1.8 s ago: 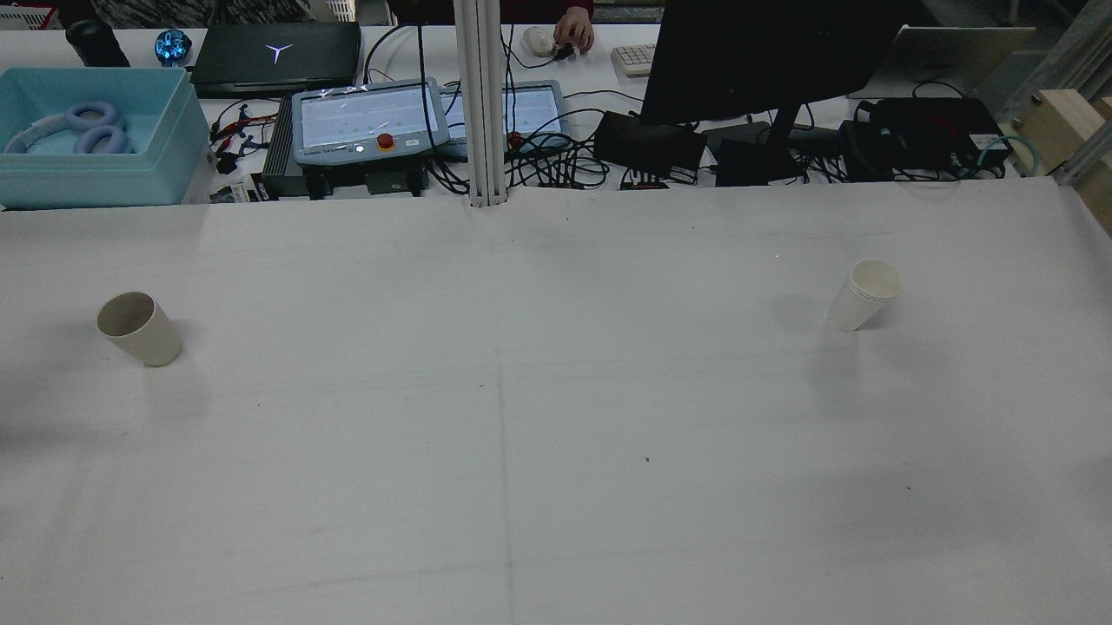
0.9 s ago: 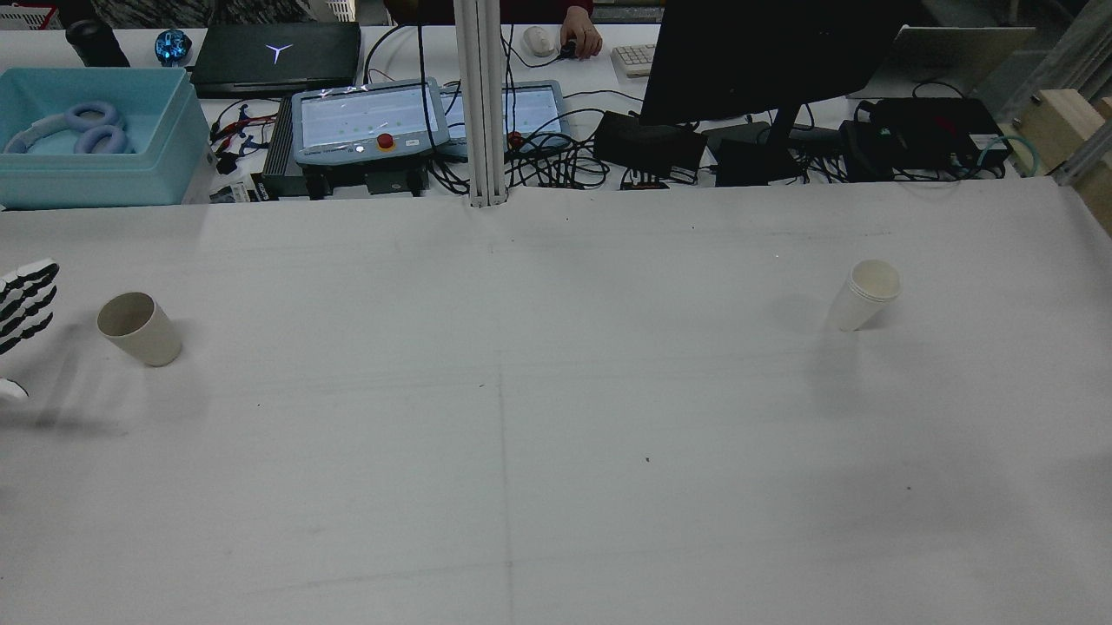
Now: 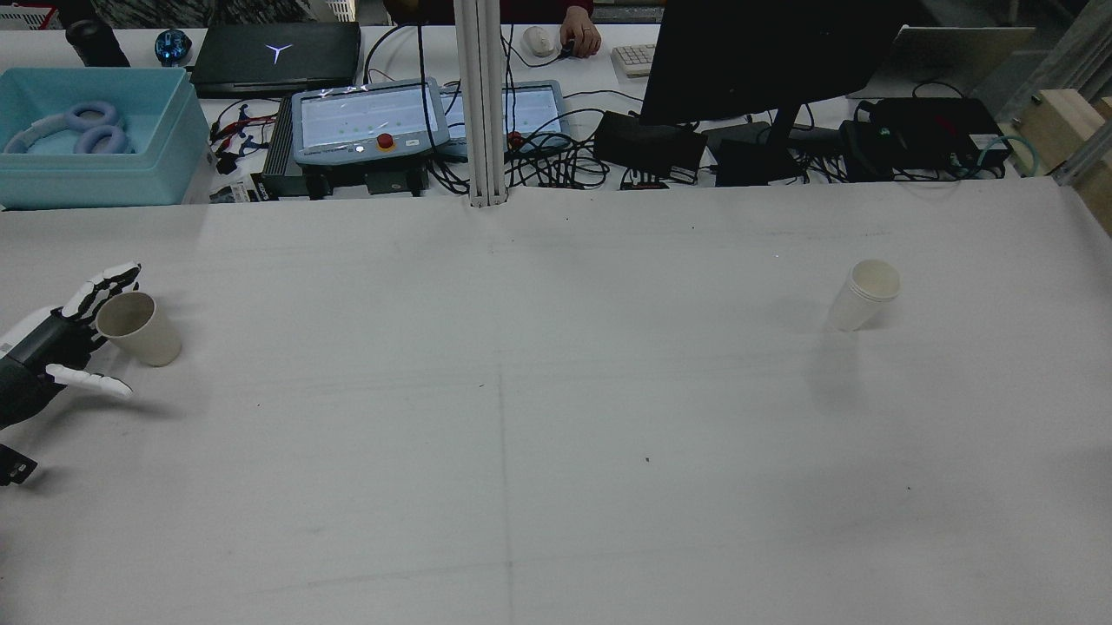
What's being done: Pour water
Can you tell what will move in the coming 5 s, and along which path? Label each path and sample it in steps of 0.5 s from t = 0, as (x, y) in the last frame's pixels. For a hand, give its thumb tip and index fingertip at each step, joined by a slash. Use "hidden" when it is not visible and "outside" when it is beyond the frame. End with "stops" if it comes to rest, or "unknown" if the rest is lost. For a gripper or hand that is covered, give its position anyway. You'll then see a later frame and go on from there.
beige paper cup: (139, 328) (144, 326) (144, 326) (144, 326) (145, 326) (146, 325) (156, 326) (168, 327) stops
left robot hand: (132, 392)/(139, 264) (141, 387)/(149, 259) (140, 381)/(147, 258) (139, 376)/(145, 257) (144, 371)/(150, 256) (152, 366)/(160, 256) (161, 363)/(168, 256) (164, 362)/(170, 255) (167, 361)/(176, 253) (178, 358)/(191, 255) (186, 355)/(204, 260)

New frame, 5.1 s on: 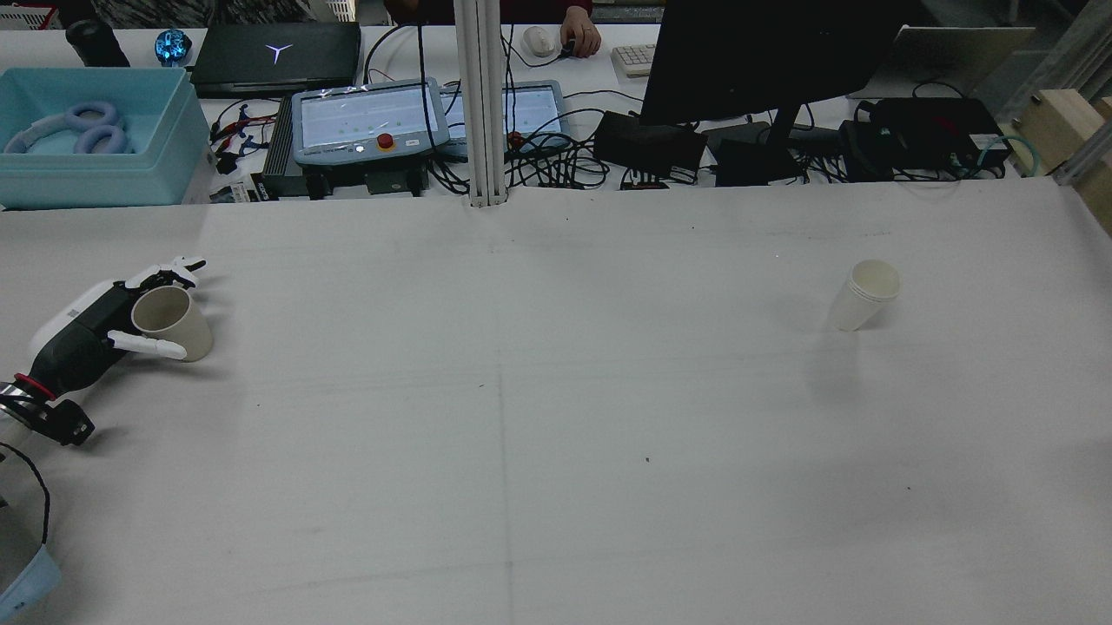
beige paper cup: (172, 323) (172, 323) (169, 323) (163, 322) (157, 321) (121, 290) (89, 260) (72, 236) (61, 227) (47, 228) (41, 229)
left robot hand: (186, 354)/(205, 262) (193, 352)/(209, 267) (198, 345)/(208, 277) (193, 336)/(197, 281) (188, 327)/(187, 284) (152, 295)/(150, 252) (121, 263)/(118, 219) (106, 238)/(103, 194) (96, 230)/(94, 185) (82, 230)/(81, 187) (75, 231)/(76, 189)
right robot hand: outside outside outside outside outside outside outside (999, 194)/(1018, 111) (960, 228)/(978, 139) (920, 263)/(939, 176) (902, 281)/(915, 204)

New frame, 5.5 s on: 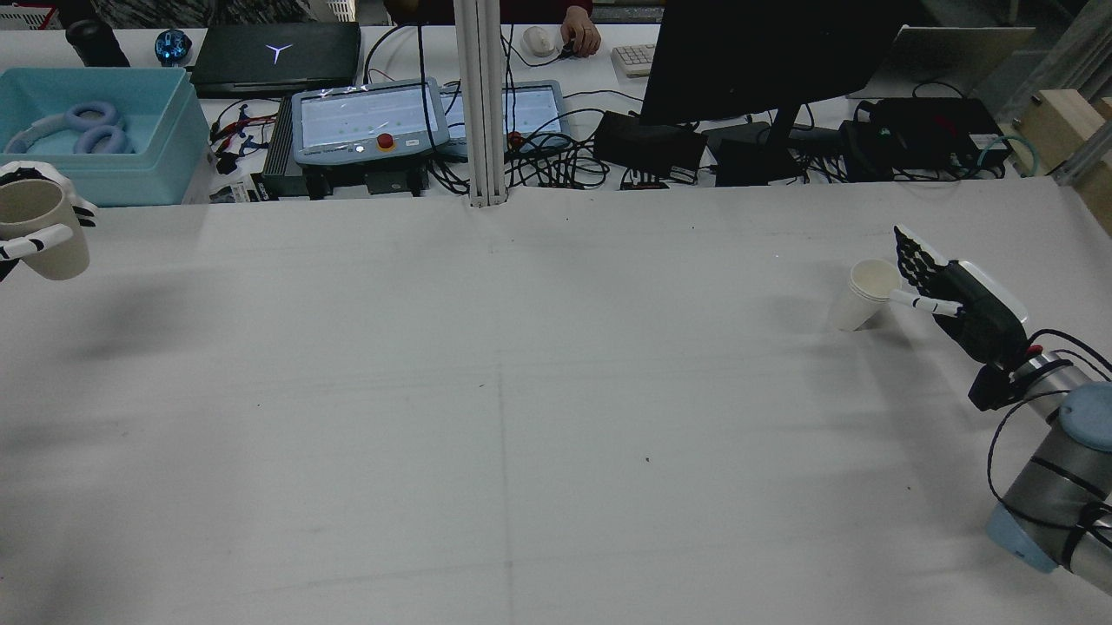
beige paper cup: (40, 229) (36, 233) (32, 237) (30, 240) (26, 243) (19, 247) stops
white paper cup: (864, 295) (860, 296) (856, 296) (853, 297) (853, 297) (852, 297) (849, 297) (846, 297) (848, 297) (854, 270) (892, 230)
left robot hand: (73, 231)/(75, 189) (68, 235)/(70, 194) (64, 239)/(66, 198) (61, 241)/(63, 201) (57, 245)/(59, 204) (50, 249)/(52, 209) stops
right robot hand: (891, 293)/(897, 226) (875, 291)/(883, 223) (859, 290)/(869, 221) (848, 288)/(857, 219) (845, 297)/(855, 229) (837, 302)/(846, 234) (829, 303)/(829, 247) (825, 302)/(819, 263) (822, 290)/(817, 249) (828, 266)/(824, 218) (867, 210)/(863, 150)

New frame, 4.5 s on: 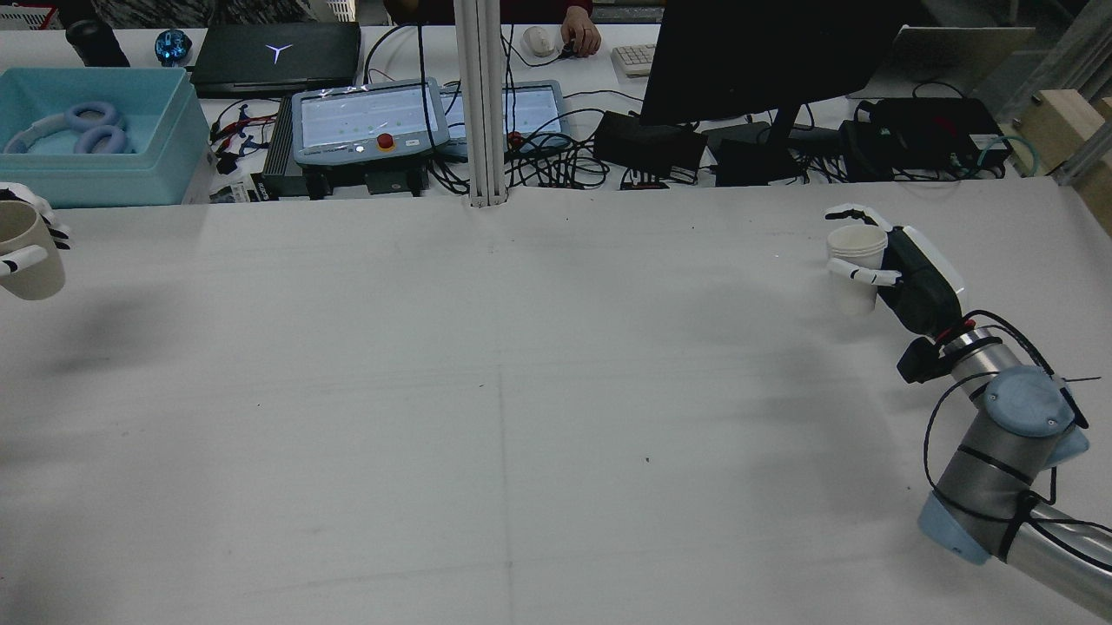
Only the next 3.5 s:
beige paper cup: (16, 250) (17, 250) (19, 250) (31, 250) (191, 247) (305, 246) (411, 246) (516, 246)
white paper cup: (855, 267) (896, 226) (936, 184) (931, 136) (879, 83) (784, 161) (685, 252) (587, 343)
left robot hand: (45, 250)/(49, 210) (47, 251)/(50, 210) (49, 252)/(52, 210) (60, 253)/(62, 212) (222, 258)/(224, 209) (336, 260)/(338, 208) (442, 261)/(445, 207) (548, 262)/(551, 207)
right robot hand: (829, 264)/(825, 215) (870, 204)/(867, 143) (912, 145)/(908, 71) (904, 106)/(903, 14) (841, 65)/(850, 0) (793, 107)/(791, 16) (749, 158)/(732, 33) (704, 209)/(673, 50)

